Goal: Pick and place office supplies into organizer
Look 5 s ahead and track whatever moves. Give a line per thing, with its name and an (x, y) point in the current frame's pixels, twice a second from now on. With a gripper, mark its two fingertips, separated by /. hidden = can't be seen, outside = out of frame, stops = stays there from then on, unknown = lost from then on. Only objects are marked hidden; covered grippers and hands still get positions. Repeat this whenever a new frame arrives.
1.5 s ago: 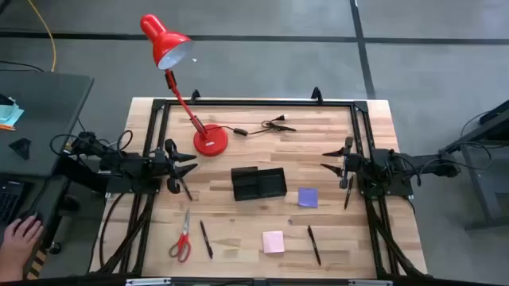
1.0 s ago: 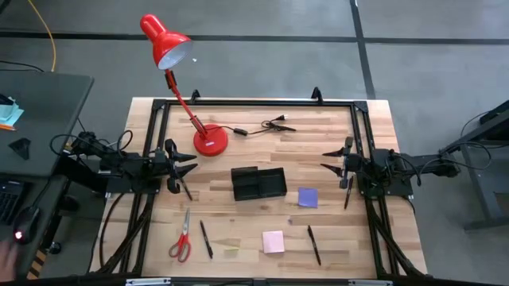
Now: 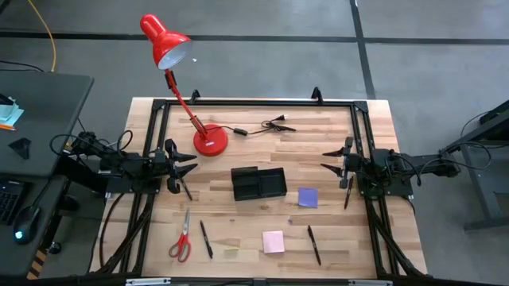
robot's right gripper: (320, 163)/(321, 155) (320, 163)/(321, 155) (320, 163)/(321, 155) (332, 157)/(330, 150) (323, 160)/(321, 155) (293, 187)/(294, 180) (295, 221)/(299, 214) (298, 225)/(300, 222) (302, 218)/(304, 216) (306, 224)/(308, 222) (300, 237)/(306, 232)

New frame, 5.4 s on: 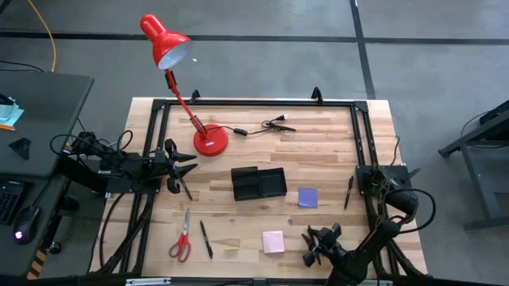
black pen: (314, 245) (314, 245) (315, 244) (313, 240) (307, 235) (297, 226) (284, 211) (272, 205) (278, 230) (294, 235) (297, 236)
robot's right gripper: (304, 233)/(309, 229) (306, 232)/(312, 228) (308, 231)/(310, 229) (306, 225)/(307, 224) (300, 220)/(300, 220) (286, 211)/(287, 211) (273, 190)/(274, 190) (262, 179)/(262, 179) (263, 194)/(264, 193) (283, 258)/(289, 246) (273, 264)/(276, 252)

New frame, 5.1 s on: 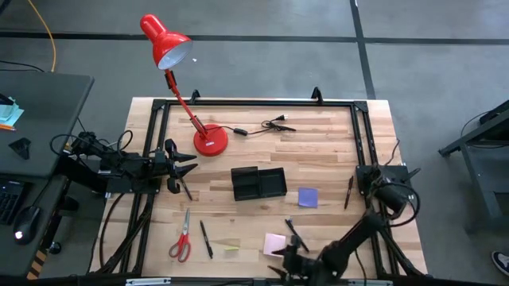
black pen: (297, 236) (297, 236) (297, 236) (297, 236) (298, 235) (299, 234) (300, 234) (300, 234) (292, 236) (280, 235) (266, 238)
robot's right gripper: (269, 268)/(271, 255) (280, 246)/(283, 234) (281, 235)/(286, 225) (291, 232)/(297, 222) (292, 230)/(298, 221) (289, 230)/(295, 220) (290, 228)/(295, 220) (292, 227)/(293, 226) (282, 230)/(282, 230) (270, 227)/(270, 226) (256, 231)/(256, 230)

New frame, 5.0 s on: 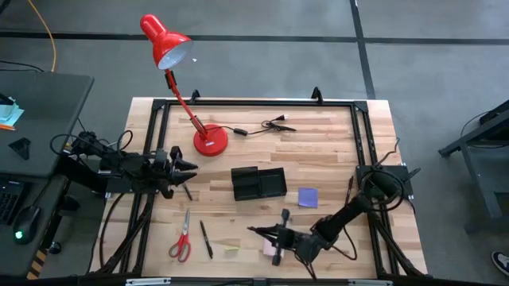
black pen: (266, 238) (262, 236) (260, 237) (257, 222) (258, 222) (257, 219) (253, 211) (249, 209) (247, 207) (243, 205) (242, 205)
robot's left gripper: (198, 167)/(197, 173) (200, 165)/(199, 171) (209, 182)/(207, 189) (229, 204)/(226, 211) (235, 201)/(233, 209) (236, 199)/(233, 209) (236, 197)/(233, 209) (236, 197)/(233, 208) (237, 192)/(234, 204) (236, 195)/(235, 200) (236, 194)/(235, 200)
robot's right gripper: (256, 231)/(256, 230) (252, 230)/(252, 229) (250, 230)/(250, 230) (247, 213)/(247, 212) (249, 214)/(249, 213) (248, 212)/(249, 211) (242, 207)/(243, 206) (239, 202)/(239, 201) (237, 201)/(237, 200) (232, 203)/(232, 202) (232, 202)/(232, 201)

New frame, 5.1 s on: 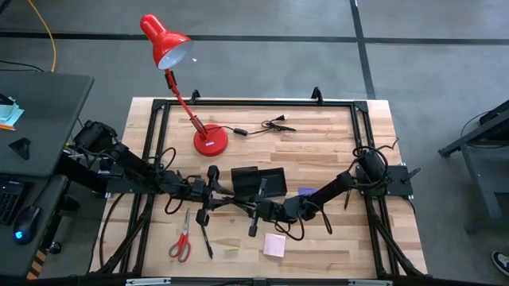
black pen: (242, 205) (242, 202) (243, 190) (240, 182) (239, 174) (241, 169) (244, 172) stops
robot's left gripper: (236, 194)/(235, 200) (237, 193)/(237, 196) (237, 185)/(237, 187) (235, 179)/(235, 182) (235, 171)/(235, 174) (240, 162)/(240, 164) (244, 169)/(245, 171) (247, 165)/(248, 172) (248, 174)/(248, 182) (231, 208)/(229, 216) (220, 210)/(218, 218)
robot's right gripper: (232, 202)/(232, 201) (233, 200)/(233, 199) (240, 200)/(243, 193) (264, 215)/(268, 209) (279, 230)/(284, 224) (279, 231)/(284, 225) (279, 231)/(284, 225) (279, 230)/(284, 224) (280, 233)/(285, 226) (272, 242)/(275, 235) (284, 237)/(288, 231)

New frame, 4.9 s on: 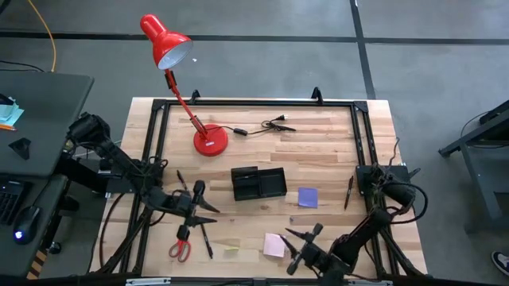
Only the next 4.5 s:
small metal clip: (291, 220) (291, 220) (291, 220) (291, 220) (287, 224) (282, 230) (277, 240) stops
robot's right gripper: (281, 236)/(286, 229) (283, 228)/(287, 222) (297, 217)/(299, 212) (291, 214)/(294, 209) (291, 215)/(294, 210) (286, 228)/(289, 222) (283, 229)/(285, 223) (281, 234)/(283, 227) (273, 244)/(276, 235) (274, 245)/(277, 235)

